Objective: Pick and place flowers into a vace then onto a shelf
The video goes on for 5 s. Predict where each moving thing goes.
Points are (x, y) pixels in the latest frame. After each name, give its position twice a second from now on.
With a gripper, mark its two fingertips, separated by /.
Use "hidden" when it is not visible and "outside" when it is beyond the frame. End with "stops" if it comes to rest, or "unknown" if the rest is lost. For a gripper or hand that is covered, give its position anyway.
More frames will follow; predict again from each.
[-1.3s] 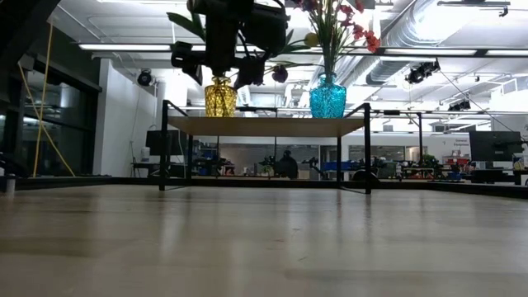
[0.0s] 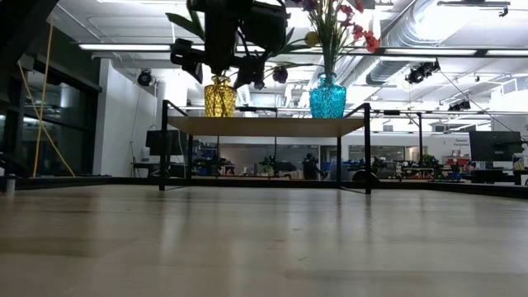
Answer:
robot's left gripper: (201, 85)/(235, 92) (201, 83)/(235, 91) (201, 83)/(235, 91) (202, 82)/(235, 90) (202, 81)/(235, 89) (202, 80)/(236, 87) (202, 80)/(235, 88) (200, 76)/(234, 84) (199, 71)/(232, 79) (201, 68)/(235, 76) (208, 47)/(243, 55)

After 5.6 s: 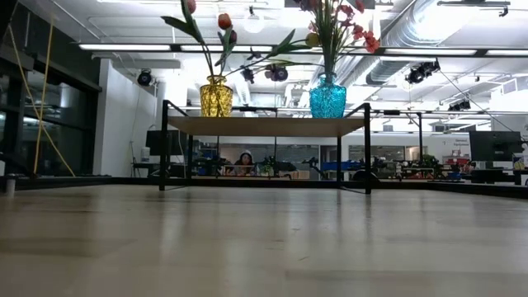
robot's left gripper: outside outside outside outside (100, 18)/outside (112, 60)/(127, 31) (132, 81)/(155, 60) (168, 90)/(189, 72) (152, 64)/(165, 41) (136, 75)/(145, 51) (135, 91)/(145, 68)
robot's right gripper: outside outside outside outside outside outside outside outside outside outside/(459, 1) (439, 5)/(422, 28)

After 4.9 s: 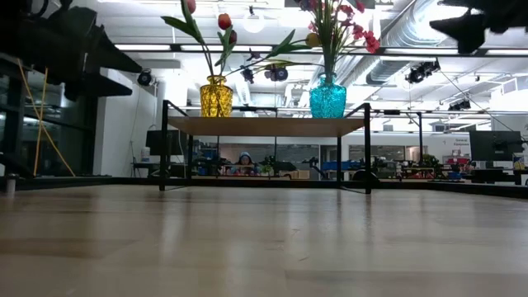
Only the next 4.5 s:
robot's left gripper: (135, 89)/(144, 66) (134, 105)/(145, 84) (134, 112)/(146, 93) stops
robot's right gripper: outside/(431, 19) (419, 37)/(404, 58) (414, 53)/(402, 71) (410, 64)/(400, 80) stops

